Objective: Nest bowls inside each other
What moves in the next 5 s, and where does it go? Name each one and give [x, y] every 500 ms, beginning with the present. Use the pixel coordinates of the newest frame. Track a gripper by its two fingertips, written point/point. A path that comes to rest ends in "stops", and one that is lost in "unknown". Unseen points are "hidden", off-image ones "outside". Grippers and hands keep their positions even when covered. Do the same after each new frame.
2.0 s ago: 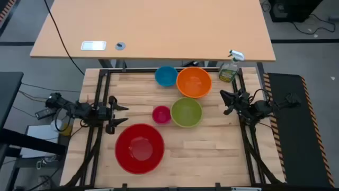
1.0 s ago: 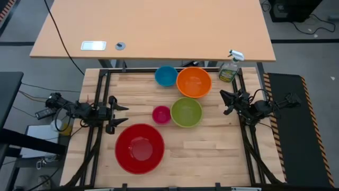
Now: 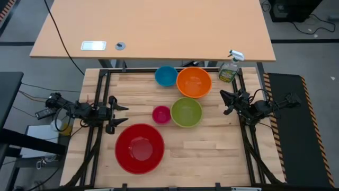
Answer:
robot's left gripper: [128, 110]/[128, 119] [128, 110]/[128, 119] [128, 110]/[128, 119] [128, 110]/[128, 119] [128, 109]/[127, 117] [125, 113]/[122, 123] [126, 111]/[124, 120] [126, 110]/[124, 120] [127, 111]/[125, 120] [128, 115]/[126, 124] [128, 115]/[126, 124]
robot's right gripper: [220, 91]/[221, 91] [220, 91]/[221, 91] [220, 91]/[221, 91] [220, 91]/[221, 91] [233, 82]/[233, 81] [208, 77]/[208, 76] [199, 77]/[199, 77] [206, 80]/[213, 79] [207, 85]/[213, 84] [206, 83]/[207, 83] [209, 77]/[209, 77]

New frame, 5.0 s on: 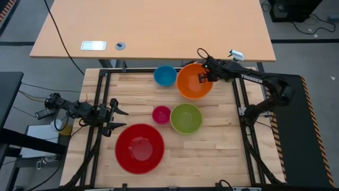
orange bowl: [194, 81] [180, 86] [158, 119] [144, 141] [143, 148] [144, 151] stops
robot's left gripper: [128, 115]/[126, 124] [129, 113]/[127, 123] [125, 109]/[123, 118] [117, 106]/[113, 114] [116, 105]/[112, 114] [116, 105]/[112, 114] [117, 106]/[113, 115] stops
robot's right gripper: [209, 77]/[209, 77] [190, 80]/[190, 80] [168, 104]/[168, 104] [149, 123]/[149, 123] [146, 131]/[146, 131] [144, 130]/[145, 126] [169, 111]/[172, 107] [179, 108]/[179, 100] [185, 110]/[183, 103] [185, 110]/[185, 109] [181, 104]/[181, 104]

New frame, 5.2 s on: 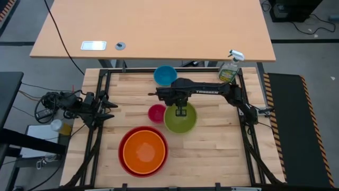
green bowl: [180, 117] [168, 127] [152, 142] [146, 151] [147, 153] [151, 149] [148, 147] stops
robot's right gripper: [182, 103]/[182, 103] [177, 115]/[177, 114] [152, 130]/[152, 130] [149, 131]/[149, 130] [149, 135]/[149, 135] [149, 135]/[149, 132] [148, 130]/[150, 121] [149, 126]/[150, 119] [149, 120]/[151, 113] [158, 100]/[161, 94] [165, 85]/[168, 78]

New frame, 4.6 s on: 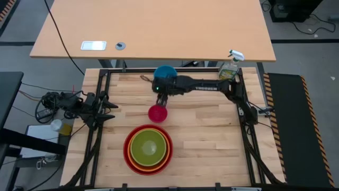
blue bowl: [165, 76] [165, 76] [165, 76] [165, 76] [165, 76] [165, 76] [166, 76] [163, 74] [157, 81] [151, 95] [149, 129]
robot's left gripper: [118, 108]/[115, 116] [119, 107]/[116, 116] [128, 102]/[129, 109] [145, 87]/[147, 91] [156, 74]/[157, 79] [161, 81]/[160, 87] [162, 80]/[162, 88] [161, 81]/[161, 85] [160, 82]/[160, 82] [149, 110]/[149, 110] [144, 144]/[144, 144]
robot's right gripper: [160, 93]/[163, 87] [166, 86]/[169, 78] [171, 85]/[174, 77] [186, 88]/[189, 81] [183, 93]/[187, 88] [180, 94]/[185, 88] [179, 95]/[183, 89] [178, 95]/[183, 89] [178, 95]/[183, 89] [175, 102]/[179, 96] [167, 100]/[172, 94]

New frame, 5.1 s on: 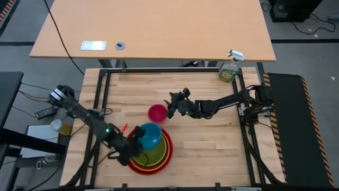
blue bowl: [148, 136] [149, 143] [148, 144] [148, 144] [151, 142] [149, 147] stops
robot's left gripper: [144, 148]/[143, 148] [143, 151]/[141, 154] [138, 146]/[134, 154] [130, 132]/[128, 141] [128, 130]/[126, 138] stops
robot's right gripper: [165, 99]/[170, 94] [164, 99]/[168, 94] [160, 107]/[164, 101] [154, 115]/[156, 109] [155, 118]/[157, 111] [154, 117]/[156, 111] [156, 114]/[158, 107] [163, 108]/[166, 101] [163, 111]/[166, 104] [164, 110]/[164, 110] [167, 103]/[167, 103]

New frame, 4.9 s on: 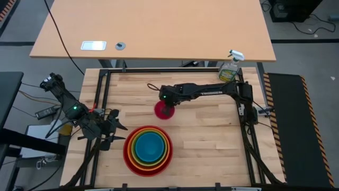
small pink bowl: [165, 110] [158, 129] [152, 143] [151, 145] stops
robot's left gripper: [128, 130]/[126, 138] [128, 128]/[127, 136] [128, 123]/[127, 132] [126, 122]/[125, 131] [125, 123]/[124, 132] [125, 122]/[124, 132] [121, 119]/[121, 129] [127, 120]/[126, 130] [129, 112]/[129, 121] [131, 115]/[131, 123] [131, 114]/[131, 122]
robot's right gripper: [166, 103]/[166, 103] [157, 118]/[158, 117] [148, 137]/[148, 136] [150, 137]/[151, 132] [152, 133]/[152, 126] [155, 134]/[154, 128] [161, 119]/[162, 113] [187, 102]/[188, 97] [204, 94]/[205, 90] [206, 98]/[207, 94] [212, 95]/[214, 91]

